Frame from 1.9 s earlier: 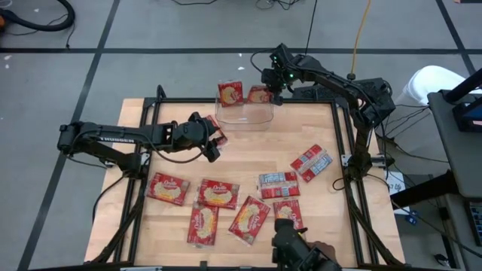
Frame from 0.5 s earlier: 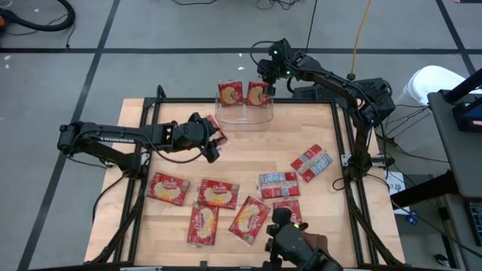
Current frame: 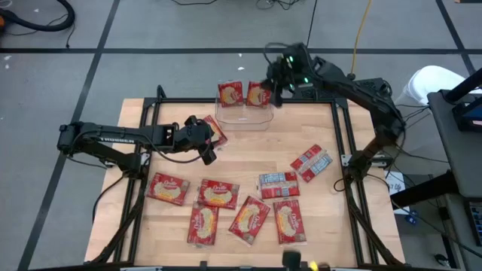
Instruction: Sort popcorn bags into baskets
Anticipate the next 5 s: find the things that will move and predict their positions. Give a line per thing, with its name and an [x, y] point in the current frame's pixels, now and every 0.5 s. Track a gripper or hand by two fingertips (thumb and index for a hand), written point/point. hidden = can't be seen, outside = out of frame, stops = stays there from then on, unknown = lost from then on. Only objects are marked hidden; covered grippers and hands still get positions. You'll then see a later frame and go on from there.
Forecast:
red popcorn bag: [210, 133] [210, 133] [210, 133] [210, 133] [210, 135] [215, 153] [223, 175] [226, 184] [230, 175] [240, 170] [249, 169]
robot's left gripper: [215, 133]/[219, 141] [206, 146]/[210, 154] [207, 149]/[210, 160] [209, 145]/[211, 153] [209, 152]/[209, 152] [214, 168]/[214, 169] [217, 188]/[217, 188] [222, 190]/[222, 190] [225, 173]/[225, 176] [224, 164]/[225, 174] [235, 165]/[233, 168]
robot's right gripper: [259, 89]/[260, 86] [263, 138]/[263, 136] [264, 157]/[264, 154] [264, 157]/[264, 154] [264, 158]/[264, 155] [261, 166]/[261, 163] [252, 188]/[251, 179] [233, 185]/[233, 175] [236, 173]/[236, 172] [252, 154]/[252, 154] [254, 163]/[254, 163]

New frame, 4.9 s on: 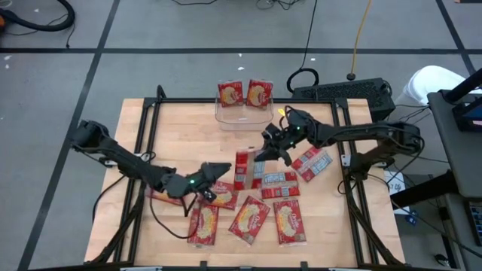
red popcorn bag: [249, 169] [250, 172] [251, 174] [252, 171] [251, 159] [244, 137] [243, 134] [238, 150] [236, 158] [234, 159] [243, 151]
robot's left gripper: [232, 165]/[231, 168] [242, 167]/[240, 168] [240, 170]/[240, 174] [247, 170]/[246, 172] [245, 157]/[245, 158] [235, 134]/[235, 135] [236, 134]/[237, 135] [232, 154]/[233, 155] [228, 160]/[229, 161] [229, 158]/[229, 161] [217, 135]/[224, 150]
robot's right gripper: [254, 160]/[254, 160] [254, 168]/[254, 168] [256, 162]/[256, 162] [256, 161]/[255, 161] [255, 146]/[254, 144] [268, 137]/[272, 128] [257, 152]/[262, 143] [252, 156]/[257, 145] [240, 163]/[242, 152] [240, 158]/[240, 157] [254, 152]/[254, 152]

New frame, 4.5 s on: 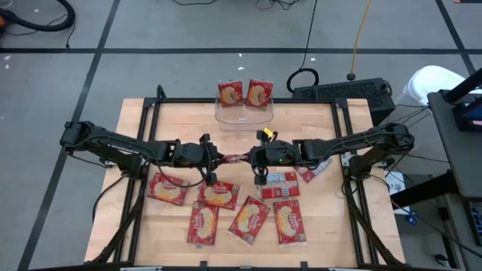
red popcorn bag: [234, 159] [243, 151] [252, 142] [261, 134] [257, 132] [248, 121] [236, 103] [234, 92] stops
hand on the left: outside outside outside outside outside outside outside outside outside [201, 262]/[198, 252] [207, 255]/[204, 244]
robot's left gripper: [229, 158]/[229, 161] [217, 135]/[224, 150] [216, 128]/[221, 141] [234, 125]/[235, 144] [247, 132]/[247, 140] [240, 127]/[240, 129] [223, 97]/[223, 98] [229, 88]/[229, 89] [229, 89]/[229, 90] [226, 95]/[226, 96] [226, 93]/[226, 95]
robot's right gripper: [240, 158]/[240, 157] [254, 152]/[254, 152] [270, 139]/[270, 138] [276, 136]/[276, 135] [273, 135]/[273, 134] [266, 127]/[267, 122] [258, 131]/[259, 124] [256, 152]/[256, 145] [256, 160]/[257, 152] stops

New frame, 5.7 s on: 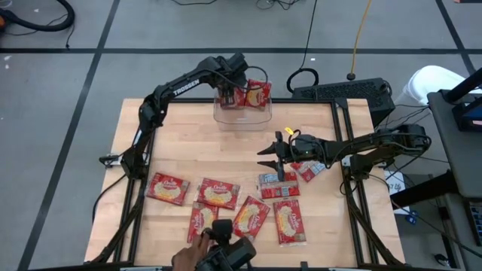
red popcorn bag with blue label: [279, 184] [279, 184] [279, 184] [279, 184] [279, 184] [278, 184] [275, 181] [272, 178] [271, 178] [269, 178] [264, 177]
robot's left gripper: [227, 82]/[228, 90] [222, 77]/[224, 85] [240, 98]/[241, 103] [253, 129]/[254, 134] [248, 162]/[249, 167] [246, 175]/[246, 180] [247, 177]/[247, 182] [248, 179]/[248, 184] [250, 179]/[250, 184] stops
robot's right gripper: [257, 162]/[257, 154] [257, 161]/[257, 153] [258, 158]/[258, 151] [268, 167]/[268, 160] [280, 187]/[280, 179] [293, 198]/[293, 189] [288, 191]/[289, 186] [283, 184]/[283, 184] [292, 188]/[292, 185] [287, 189]/[289, 180] [282, 179]/[282, 179]

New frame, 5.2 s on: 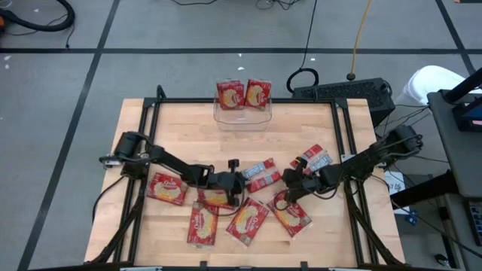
red popcorn bag with blue label: [261, 175] [256, 175] [252, 174] [254, 171] [256, 169] [260, 166] [265, 163] [270, 160] [257, 159] stops
robot's left gripper: [250, 181]/[250, 185] [244, 184]/[243, 194] [252, 181]/[253, 191] [255, 173]/[260, 187] [252, 174]/[254, 179] [253, 174]/[253, 175] [252, 166]/[253, 166] [256, 160]/[256, 161] [250, 158]/[250, 158] [252, 162]/[252, 163] [253, 160]/[254, 167]
robot's right gripper: [280, 178]/[280, 178] [276, 177]/[276, 177] [270, 177]/[270, 177] [266, 177]/[266, 177] [265, 178]/[265, 178] [268, 172]/[269, 169] [276, 169]/[278, 159] [279, 166]/[282, 158] [277, 159]/[280, 149] [263, 166]/[265, 156] [266, 161]/[266, 160]

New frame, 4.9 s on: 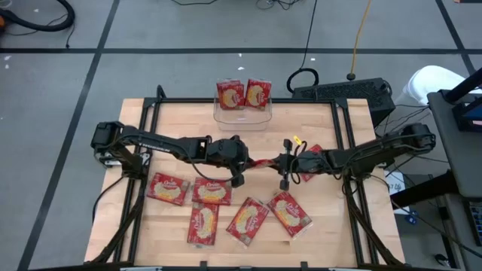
red popcorn bag with blue label: [260, 163] [263, 153] [265, 144] [259, 140] [255, 141] [253, 140] [245, 147] [234, 158] [233, 159] [233, 158] [237, 157]
robot's left gripper: [254, 163]/[255, 167] [238, 145]/[242, 157] [219, 135]/[223, 143] [232, 135]/[234, 151] [244, 139]/[245, 154] [244, 143]/[245, 145] [228, 144]/[228, 145] [226, 163]/[226, 164] [227, 164]/[227, 166] [226, 161]/[226, 162] [224, 152]/[227, 160]
robot's right gripper: [264, 162]/[264, 162] [272, 155]/[272, 154] [285, 139]/[285, 139] [275, 139]/[275, 138] [263, 143]/[263, 143] [262, 139]/[262, 136] [266, 148]/[270, 140] [245, 154]/[246, 144] [231, 158]/[231, 147] [234, 160]/[233, 152] [239, 157]/[239, 155]

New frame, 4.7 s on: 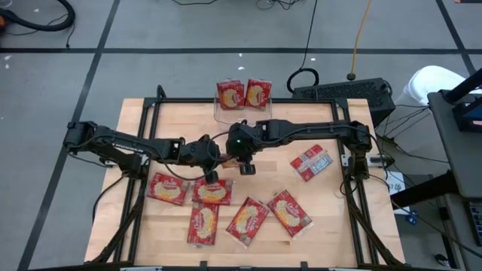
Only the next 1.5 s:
red popcorn bag with blue label: [233, 157] [240, 157] [247, 156] [254, 155]
robot's left gripper: [226, 159]/[226, 161] [222, 148]/[227, 160] [236, 147]/[239, 162] [244, 151]/[246, 161]
robot's right gripper: [234, 157]/[233, 155] [247, 155]/[247, 155] [258, 148]/[258, 147] [264, 151]/[264, 150]

